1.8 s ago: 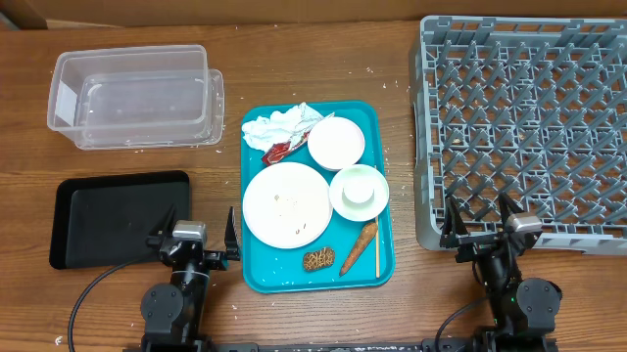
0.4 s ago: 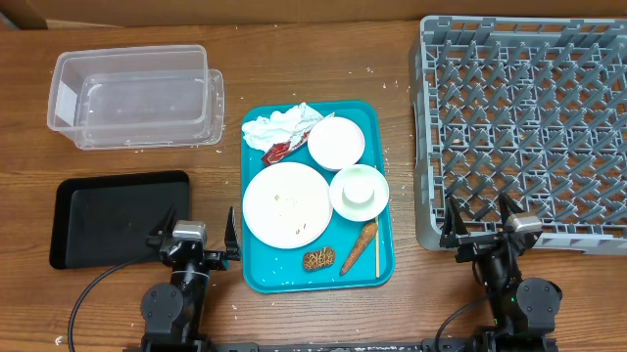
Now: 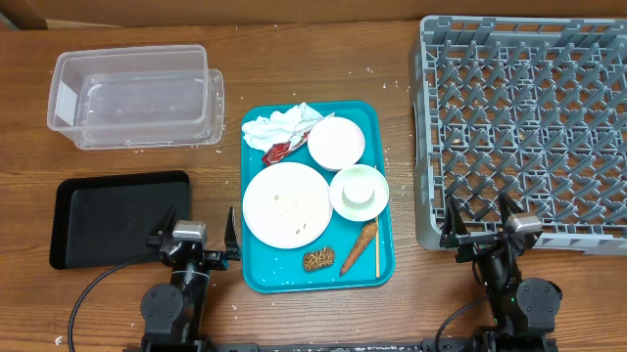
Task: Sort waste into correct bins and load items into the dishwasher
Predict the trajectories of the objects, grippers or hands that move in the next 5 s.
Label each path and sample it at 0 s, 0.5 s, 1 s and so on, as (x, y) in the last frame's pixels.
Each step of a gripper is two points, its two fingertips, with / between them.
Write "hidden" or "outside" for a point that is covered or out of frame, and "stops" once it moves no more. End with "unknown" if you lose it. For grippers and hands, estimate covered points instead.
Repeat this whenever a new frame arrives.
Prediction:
robot's left gripper: (177, 205)/(230, 209) (177, 205)/(230, 209) (204, 203)/(249, 212) (217, 203)/(261, 221) (236, 182)/(277, 184) (269, 210)/(316, 225) (288, 203)/(331, 226) (297, 209)/(331, 233) stops

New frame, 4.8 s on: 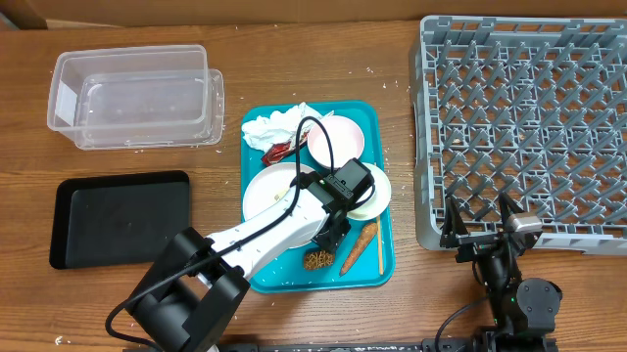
teal tray: (317, 197) (317, 197) (317, 197) (317, 197) (317, 197) (317, 197) (315, 197) (301, 201) stops
large white plate: (287, 204) (287, 204) (287, 204) (287, 204) (287, 204) (286, 204) (283, 202) (270, 206) (266, 206) (258, 197) (240, 187)
white rice: (290, 208) hidden hidden hidden (290, 208) (288, 206) (285, 204) (272, 208) (268, 208) (259, 199) (241, 190)
crumpled white napkin: (266, 131) (266, 131) (266, 131) (266, 131) (266, 131) (266, 131) (263, 131) (249, 134) (243, 136) stops
crumpled white napkin: (301, 122) (301, 122) (301, 122) (301, 122) (301, 122) (301, 122) (298, 122) (284, 126) (278, 128) stops
red wrapper: (284, 147) (284, 147) (284, 147) (284, 147) (284, 147) (284, 147) (281, 147) (266, 152) (261, 153) (261, 154) hidden
small pinkish-white bowl: (336, 142) (336, 142) (336, 142) (336, 142) (336, 142) (336, 142) (334, 142) (319, 145) (314, 147) stops
pale green saucer with white cup: (362, 191) (362, 191) (362, 191) (362, 191) (362, 191) (362, 191) (359, 191) (346, 193) (340, 194) stops
carrot: (360, 246) (360, 246) (360, 246) (360, 246) (360, 246) (360, 246) (357, 247) (345, 250) stops
brown textured food piece: (318, 259) (318, 259) (318, 259) (318, 259) (318, 259) (319, 259) (318, 259) (305, 264) (300, 266) stops
wooden chopstick: (378, 219) (378, 219) (378, 219) (378, 219) (378, 219) (378, 219) (377, 219) (364, 221) (359, 223) stops
robot's left gripper: (296, 216)/(325, 237) (298, 208)/(330, 230) (289, 221)/(315, 239) (280, 226)/(308, 242) (282, 231)/(309, 249) (283, 238)/(302, 251) (287, 242)/(296, 248) (292, 241)/(294, 242) (296, 231)/(296, 232) (294, 218)/(294, 218) (286, 205)/(286, 205)

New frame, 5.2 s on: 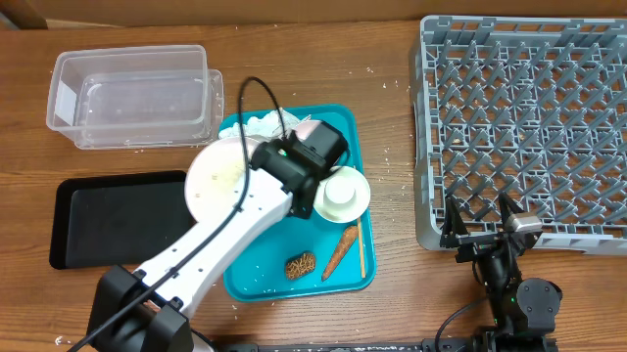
large white plate: (232, 183) (192, 187) (159, 190) (154, 187) (143, 184) (129, 183) (123, 185) (138, 188) (191, 195) (251, 201) (253, 207)
white rice: (233, 186) (193, 193) (160, 200) (155, 206) (149, 215) (145, 223) stops
robot's left gripper: (273, 196)/(273, 196) (221, 177)/(221, 177) (193, 167)/(193, 167) (177, 162)/(177, 162) (155, 158)/(155, 158) (123, 162)/(123, 162) (105, 169)/(105, 169) (116, 174)/(116, 174) (220, 179)/(220, 179) (283, 202)/(283, 202) (297, 210)/(297, 210)

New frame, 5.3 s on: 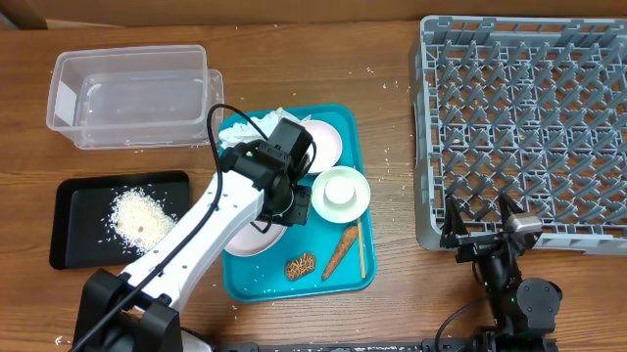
large white plate: (251, 212) (253, 214) (266, 218) stops
crumpled white napkin: (243, 136) (243, 136) (243, 136) (243, 136) hidden hidden hidden hidden (240, 123) hidden hidden
robot's left gripper: (290, 215)/(290, 215) (293, 216)/(293, 216) (294, 222)/(298, 223) (282, 213)/(297, 215) (242, 122)/(268, 125) (246, 124)/(271, 131) (248, 135)/(272, 142) (256, 137)/(256, 137) (244, 99)/(245, 99) (173, 53)/(173, 53) (104, 82)/(152, 64)

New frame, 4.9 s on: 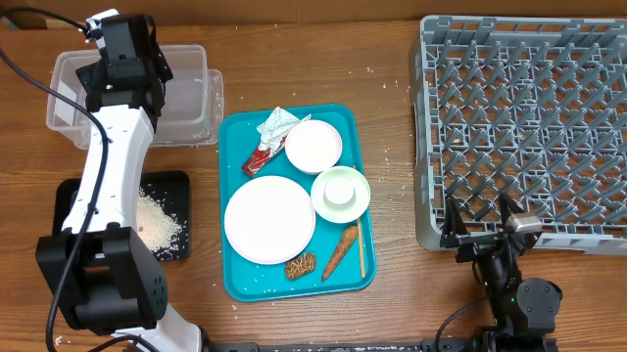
crumpled white napkin: (278, 128) (278, 128) (278, 128) (274, 129) (273, 128) (272, 129) (272, 129) (272, 129) (272, 130) (258, 104) hidden
robot's left gripper: (96, 78)/(143, 60) (219, 82)/(264, 82) (258, 117)/(293, 123) (257, 126)/(288, 133) (261, 127)/(290, 132) (245, 96)/(278, 102) (251, 116)/(282, 122) (250, 125)/(280, 131) (269, 132)/(269, 132) (255, 108)/(256, 108) (175, 71)/(178, 70)

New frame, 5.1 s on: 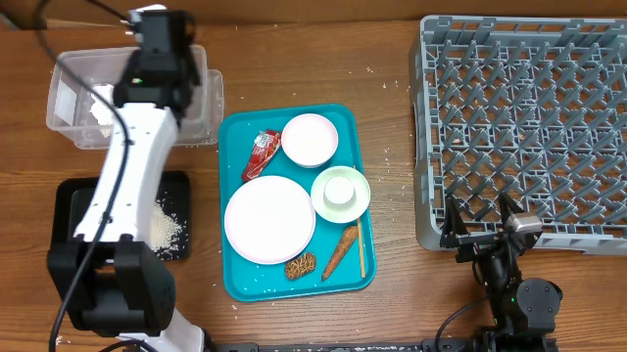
small pinkish-white bowl: (310, 140) (310, 140) (310, 140) (310, 140) (310, 140) (308, 141) (306, 143) (305, 145) (316, 148) stops
robot's left gripper: (152, 67)/(163, 64) (209, 89)/(222, 87) (274, 123)/(274, 123) (286, 127)/(286, 127) (274, 124)/(274, 124) (287, 128)/(287, 128) (286, 135)/(287, 135) (279, 137)/(279, 137) (292, 140)/(294, 141) (268, 121)/(290, 126) (258, 139)/(282, 146)

